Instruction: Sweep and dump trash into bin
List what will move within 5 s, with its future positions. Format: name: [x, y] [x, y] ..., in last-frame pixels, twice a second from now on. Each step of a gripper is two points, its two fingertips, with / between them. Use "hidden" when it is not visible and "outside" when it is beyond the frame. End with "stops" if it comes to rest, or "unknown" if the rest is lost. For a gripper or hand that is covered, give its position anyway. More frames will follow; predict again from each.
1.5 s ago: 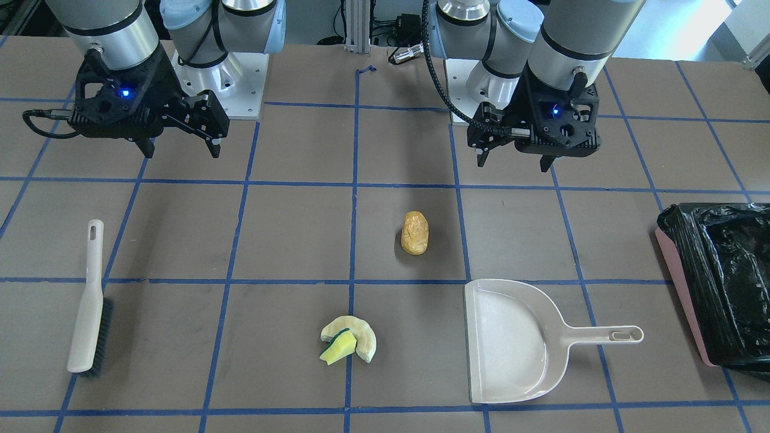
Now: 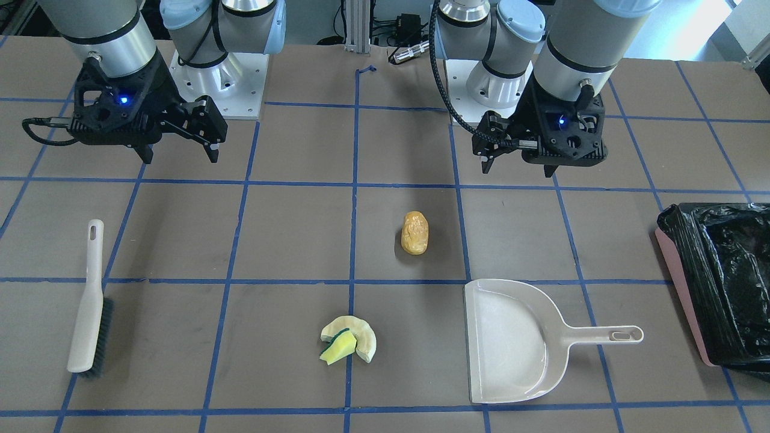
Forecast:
robot's left gripper: [543, 173]/[486, 170] [562, 184]/[505, 188] [565, 206]/[512, 220] [569, 224]/[528, 254] [580, 239]/[559, 282] [590, 272]/[587, 325] [595, 309]/[597, 364] [615, 317]/[620, 367] [606, 317]/[614, 363] [597, 313]/[607, 358] [594, 309]/[604, 351]
robot's right gripper: [214, 159]/[154, 160] [174, 173]/[112, 176] [144, 185]/[84, 191] [142, 188]/[82, 194] [126, 209]/[66, 217] [111, 241]/[56, 251] [112, 252]/[59, 262] [118, 253]/[69, 262] [112, 247]/[62, 254] [119, 245]/[82, 248] [113, 245]/[83, 247]

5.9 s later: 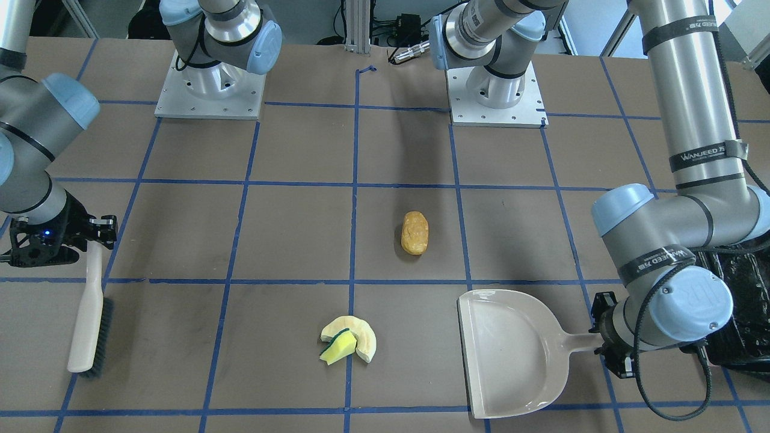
white hand brush: [90, 308] [90, 308] [102, 309] [141, 311] [180, 314] [226, 323] [266, 336] [291, 344] [316, 334] [341, 324] [346, 309]
white dustpan: [525, 351] [526, 359] [516, 363] [482, 359] [448, 354] [428, 348] [422, 343] stops
pale curved peel: [354, 334] [354, 334] [354, 334] [354, 334] [354, 334] [352, 334] [349, 333] [346, 333] [366, 335] [386, 336] [404, 337]
yellow-green sponge piece: [339, 346] [339, 346] [339, 346] [339, 346] [339, 346] [338, 346] [335, 344] [333, 343] [353, 342] [373, 342] [391, 342]
robot's left gripper: [594, 332]/[599, 350] [606, 343]/[613, 361] [589, 343]/[595, 362] [546, 347]/[550, 366] [516, 344]/[519, 363] [499, 327]/[502, 345] [492, 325]/[494, 342] [489, 325]/[492, 343] [490, 326]/[493, 344] [489, 326]/[493, 344] [481, 329]/[483, 347]
robot's right gripper: [112, 245]/[86, 247] [106, 246]/[92, 247] [105, 245]/[90, 246] [132, 251]/[118, 251] [199, 246]/[186, 246] [250, 257]/[237, 256] [299, 267]/[286, 265] [315, 273]/[303, 271] [321, 257]/[308, 256] [349, 251]/[336, 251] [380, 242]/[367, 242]

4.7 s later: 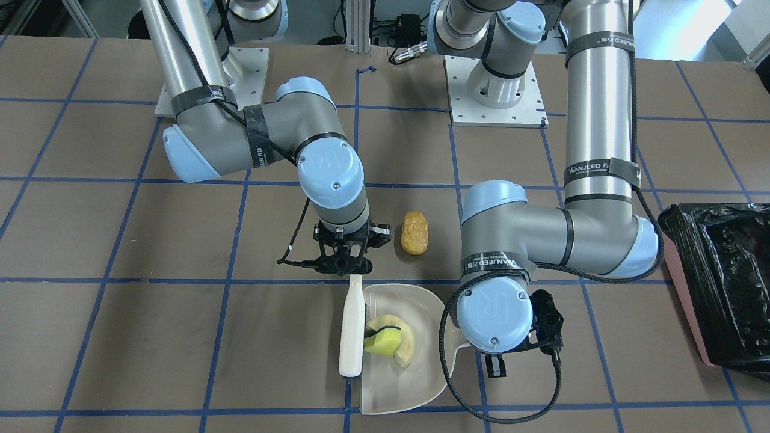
white hand brush: [353, 319] [341, 300] [329, 282] [322, 259] [332, 221] [344, 204] [351, 201] [355, 203] [368, 206] [393, 209] [413, 211]
white dustpan: [416, 346] [422, 346] [428, 345] [447, 339] [513, 313] [526, 272] [517, 254] [502, 248] [485, 245] [470, 245] [463, 245]
brown potato: [415, 233] [415, 233] [415, 233] [415, 233] [415, 233] [415, 233] [415, 233] [415, 233] [414, 233] [419, 235] [436, 239]
pale curved peel: [396, 337] [412, 337] [429, 338] [455, 333] [520, 309] [533, 270] [524, 251] [511, 243] [494, 239] [478, 241] [473, 243]
yellow-green sponge piece: [383, 342] [399, 342] [415, 342] [441, 337] [506, 311] [520, 272] [512, 253] [499, 246] [482, 243] [466, 244] [461, 245]
robot's left gripper: [487, 327]/[491, 345] [471, 332]/[473, 350] [482, 335]/[482, 354] [521, 337]/[523, 356] [597, 309]/[599, 329] [607, 263]/[609, 280] [577, 235]/[579, 250] [569, 221]/[573, 235] [545, 221]/[549, 236] [530, 222]/[534, 237] [523, 223]/[527, 237]
robot's right gripper: [364, 248]/[352, 247] [375, 241]/[362, 241] [345, 218]/[332, 217] [332, 189]/[319, 188] [337, 154]/[325, 154] [356, 142]/[344, 142] [363, 143]/[352, 141] [370, 149]/[359, 147] [378, 152]/[367, 151] [406, 157]/[396, 156] [432, 160]/[421, 159]

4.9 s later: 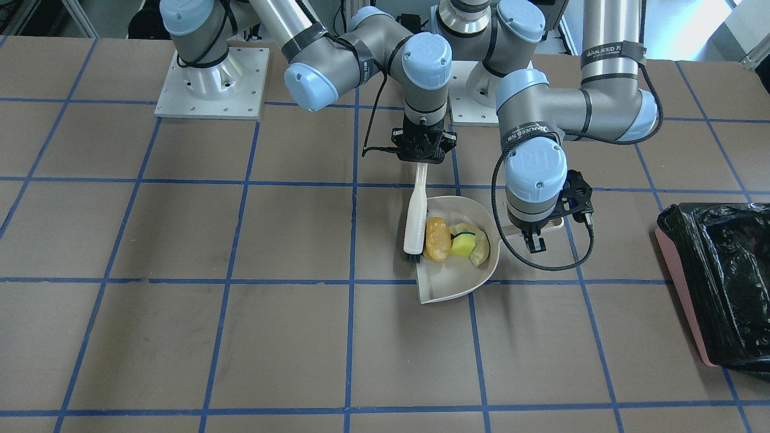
white hand brush: [416, 212] [404, 208] [392, 204] [359, 216] [303, 243] [248, 271] [193, 290] [137, 309] [100, 321] [84, 324] [91, 316]
white dustpan: [464, 245] [458, 246] [452, 246] [459, 251] [479, 261] [500, 270] [573, 272] [647, 274] [704, 272] [741, 264] [756, 246]
brown potato: [437, 239] [432, 239] [427, 239] [434, 243] [452, 251] [470, 260] [540, 260] [612, 261] [671, 258] [715, 250] [733, 233]
pale curved peel: [474, 242] [469, 245] [463, 248] [471, 255] [491, 264] [511, 273] [585, 275] [659, 277] [719, 274] [759, 267] hidden
yellow-green sponge piece: [462, 244] [458, 247] [453, 249] [461, 255] [481, 264] [501, 274] [575, 275] [650, 275] [711, 272] [753, 265] hidden
robot's left gripper: [524, 223]/[528, 237] [512, 228]/[515, 242] [510, 239]/[510, 254] [518, 249]/[518, 264] [537, 262]/[537, 278] [574, 267]/[575, 284] [648, 266]/[651, 284] [732, 264]/[737, 282] outside outside outside
robot's right gripper: [428, 159]/[417, 158] [430, 160]/[419, 159] [405, 156]/[394, 156] [381, 147]/[369, 146] [334, 168]/[321, 167] [267, 196]/[253, 195] [186, 213]/[172, 212] [157, 233]/[142, 232] [125, 251]/[111, 251] [109, 254]/[95, 254] [124, 247]/[111, 246]

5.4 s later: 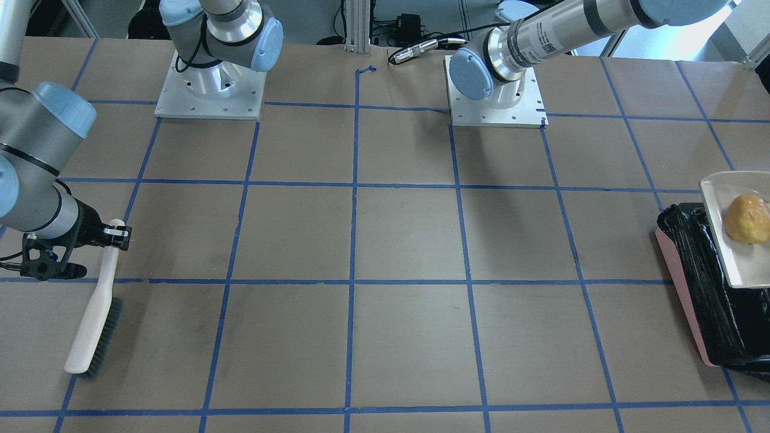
white dustpan: [769, 230] [769, 230] [769, 230] [769, 230] [769, 231] hidden hidden hidden hidden hidden [737, 297]
brown potato: [748, 219] [764, 219] hidden hidden hidden hidden hidden [710, 235] hidden hidden hidden
robot's right gripper: [126, 245]/[113, 245] [125, 246]/[112, 246] [126, 247]/[113, 246] [126, 247]/[113, 247] [127, 247]/[109, 247] [132, 248]/[100, 247] [128, 250]/[81, 248] [115, 241]/[64, 238] [111, 221]/[57, 218] [127, 205]/[69, 202] [175, 193]/[113, 192]

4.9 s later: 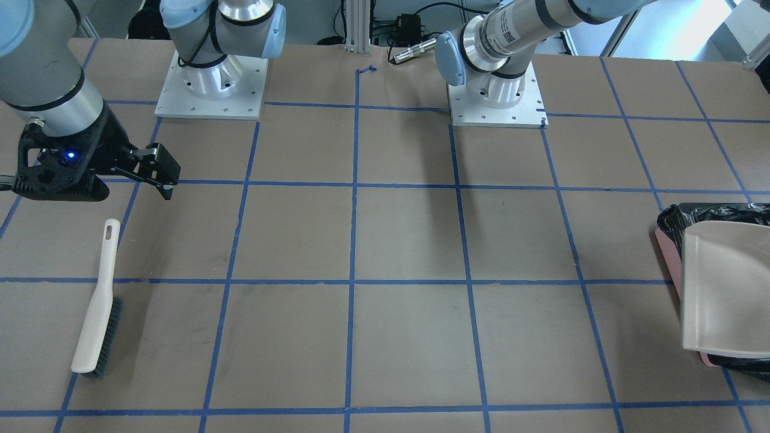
white dustpan: [758, 290] [669, 318] [613, 357] [572, 366] [533, 365] [519, 349] [513, 335] [516, 345] [515, 342] [514, 339] [513, 336]
robot's left gripper: outside [768, 322]/[769, 343] [694, 343]/[699, 363] [654, 358]/[661, 378] [607, 351]/[611, 370] [585, 333]/[588, 351] [582, 322]/[584, 340] [584, 332]/[587, 350] [583, 326]/[586, 343] [580, 321]/[583, 341] [588, 316]/[596, 361]
robot's right gripper: [167, 196]/[105, 194] [203, 186]/[142, 184] [236, 175]/[177, 176] [234, 163]/[174, 165] [218, 166]/[157, 166] [207, 158]/[145, 157] [211, 152]/[150, 151] stops

